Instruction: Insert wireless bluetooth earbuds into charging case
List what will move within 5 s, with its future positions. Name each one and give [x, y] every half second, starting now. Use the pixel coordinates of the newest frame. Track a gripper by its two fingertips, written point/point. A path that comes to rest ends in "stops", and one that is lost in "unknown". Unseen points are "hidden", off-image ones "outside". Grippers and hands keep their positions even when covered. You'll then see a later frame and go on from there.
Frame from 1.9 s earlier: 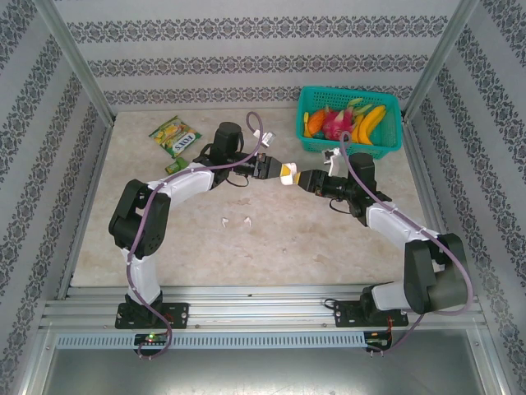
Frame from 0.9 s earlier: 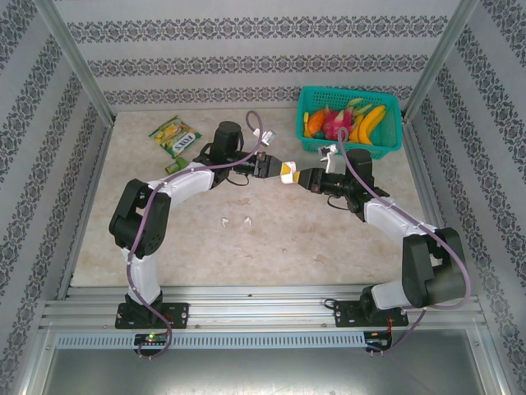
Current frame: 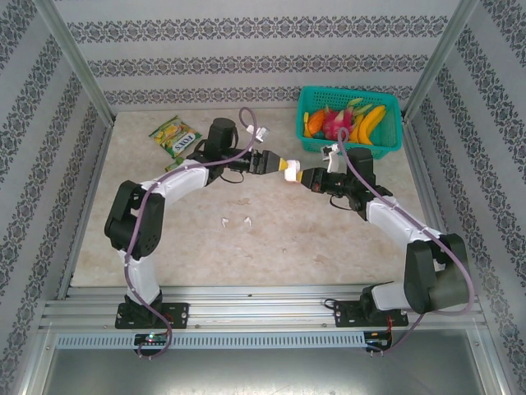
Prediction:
white charging case: [292, 170] [286, 170] [284, 170] [282, 171] [276, 174] [274, 177] [273, 179] [271, 182] stops
robot's left gripper: [281, 167]/[288, 167] [257, 138]/[274, 147] [247, 131]/[265, 148] [251, 151]/[264, 168] [257, 163]/[265, 176] [261, 174]/[267, 184] [265, 182]/[269, 190] [266, 185]/[269, 192] [267, 188]/[270, 193] [269, 191]/[270, 194] [270, 192]/[272, 194]
robot's right gripper: [297, 175]/[298, 175] [300, 172]/[301, 172] [295, 168]/[295, 168] [294, 168]/[295, 168] [286, 170]/[286, 170] [279, 175]/[279, 175] [277, 178]/[278, 177] [278, 178]/[278, 177] [278, 179]/[278, 178] stops

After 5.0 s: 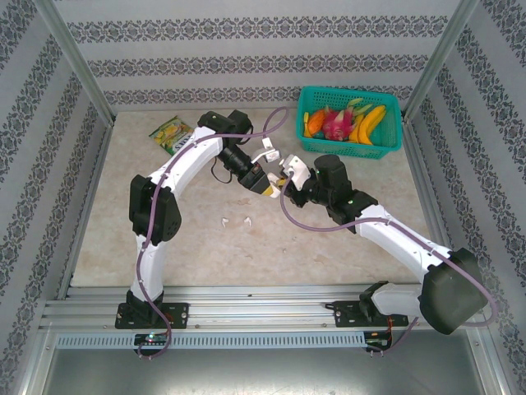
white charging case: [273, 185] [264, 174] [250, 155] [231, 146] [232, 141] [219, 139] [208, 135] stops
robot's left gripper: [270, 192]/[272, 194] [264, 183]/[265, 186] [251, 158]/[255, 162] [232, 150]/[237, 153] [234, 144]/[239, 148] [222, 144]/[227, 147] [213, 139]/[217, 143] [208, 137]/[212, 140] stops
robot's right gripper: [280, 181]/[282, 178] [290, 172]/[316, 153] [306, 162]/[333, 157] [303, 166]/[325, 168] [274, 190]/[293, 192] [257, 204]/[275, 203] [244, 214]/[261, 210] [243, 217]/[257, 212] [241, 221]/[255, 216] stops

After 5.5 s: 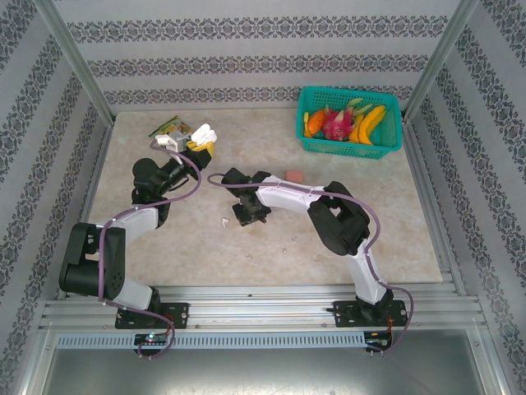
white charging case: [204, 135] [204, 136] [207, 138] [215, 146] [236, 148] [257, 150] [275, 152] [281, 151] [283, 146] stops
robot's left gripper: [209, 140]/[213, 143] [209, 140]/[213, 143] [211, 142]/[215, 145] [221, 151]/[224, 154] [244, 159]/[246, 163] [267, 156]/[269, 160] [280, 157]/[282, 163] [283, 156]/[287, 162] [283, 152]/[287, 158] [287, 148]/[290, 154] [287, 148]/[290, 154]
robot's right gripper: [245, 220]/[253, 217] [248, 220]/[255, 217] [258, 217]/[265, 215] [272, 190]/[279, 188] [281, 152]/[290, 148] [281, 139]/[290, 133] [284, 134]/[293, 129] [293, 127]/[300, 124] [291, 131]/[298, 128] stops

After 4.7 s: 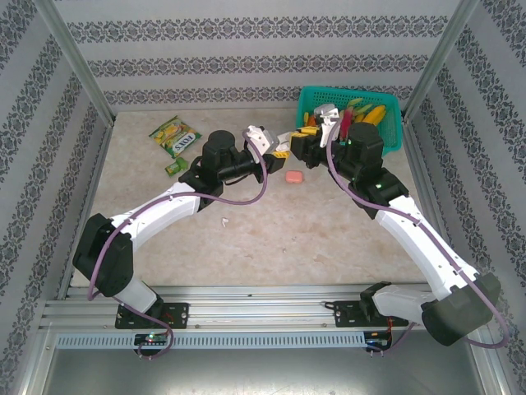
white charging case: [284, 142] [284, 142] [284, 142] [285, 144] [286, 145] [287, 145] [288, 145] [276, 142] [245, 134] [214, 126] [192, 120]
white earbud: hidden hidden hidden hidden hidden hidden hidden [280, 144] [249, 135] [218, 127] [196, 120]
robot's left gripper: [287, 148]/[290, 154] [287, 147]/[290, 153] [288, 148]/[291, 154] [288, 150]/[291, 156] [288, 151]/[291, 157] [288, 151]/[292, 157] [289, 152]/[292, 158] [287, 150]/[291, 156] [248, 139]/[252, 144] [214, 132]/[219, 135] [194, 126]/[200, 129]
robot's right gripper: [290, 134]/[297, 130] [289, 136]/[297, 132] [290, 136]/[297, 132] [286, 141]/[294, 137] [286, 143]/[297, 137] [282, 143]/[298, 135] [291, 135]/[309, 129] [311, 128]/[329, 127] [291, 178]/[307, 177] [236, 206]/[251, 204] [218, 204]/[234, 208]

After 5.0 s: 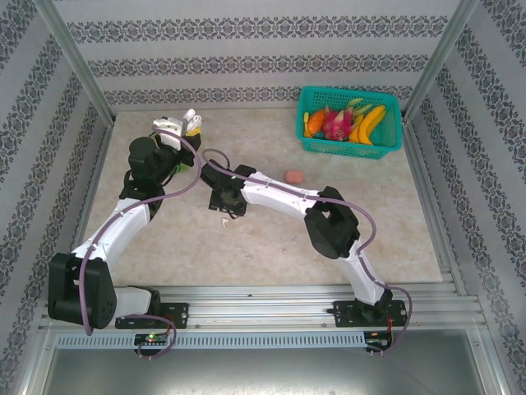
white charging case: [192, 120] [183, 118] [182, 120] [181, 122] [181, 124] [181, 124] [182, 124] [183, 125] [185, 126] [190, 129] [202, 138]
white earbud: [196, 120] [187, 118] [186, 119] [185, 121] [185, 123] [186, 123] [186, 124] [187, 124] [189, 125] [195, 129] [207, 138]
robot's left gripper: [194, 126]/[200, 128] [185, 123]/[191, 125] [183, 127]/[189, 129] [182, 127]/[188, 129] [183, 129]/[189, 131] [183, 129]/[189, 131] [184, 129]/[190, 131] [184, 130]/[190, 132] [187, 131]/[193, 133] [192, 133]/[198, 136] [207, 144]/[211, 147]
robot's right gripper: [218, 204]/[234, 208] [220, 216]/[235, 219] [218, 216]/[232, 218] [219, 217]/[233, 220] [219, 218]/[231, 220] [222, 219]/[231, 220] [223, 219]/[231, 220] [232, 218]/[240, 219] [256, 213]/[264, 214] [270, 197]/[278, 199] [279, 163]/[287, 166]

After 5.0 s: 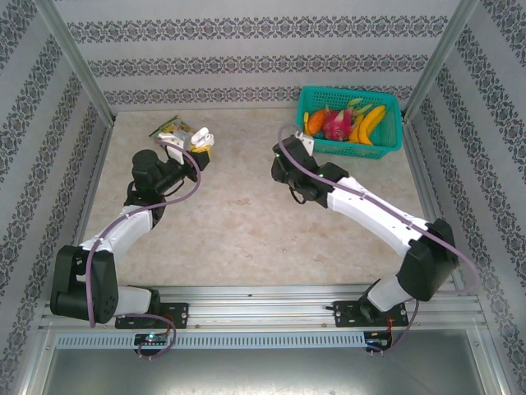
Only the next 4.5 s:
white charging case: [202, 138] [238, 153] [264, 143] [255, 146] [251, 147] [248, 147] [247, 146] [246, 146] stops
white earbud: [207, 138] [242, 154] [269, 144] [260, 147] [256, 148] [252, 148] [251, 147] [250, 147] stops
white earbud: hidden hidden [311, 184] [316, 188] [316, 188] [316, 188] [306, 197] [290, 210] [286, 209] [282, 209]
robot's left gripper: [206, 144]/[211, 147] [241, 159]/[244, 163] [266, 149]/[270, 153] [256, 152]/[261, 156] [252, 153]/[256, 157] [249, 153]/[253, 157] [248, 152]/[252, 156] [247, 151]/[251, 155] [244, 153]/[249, 157] [243, 154]/[248, 158]
robot's right gripper: [279, 164]/[287, 166] [288, 137]/[297, 139] [290, 124]/[298, 126] [323, 161]/[334, 169] [319, 168]/[330, 174] [309, 175]/[321, 178] [298, 183]/[309, 185] [272, 198]/[283, 200] [284, 213]/[296, 216] [273, 203]/[285, 207]

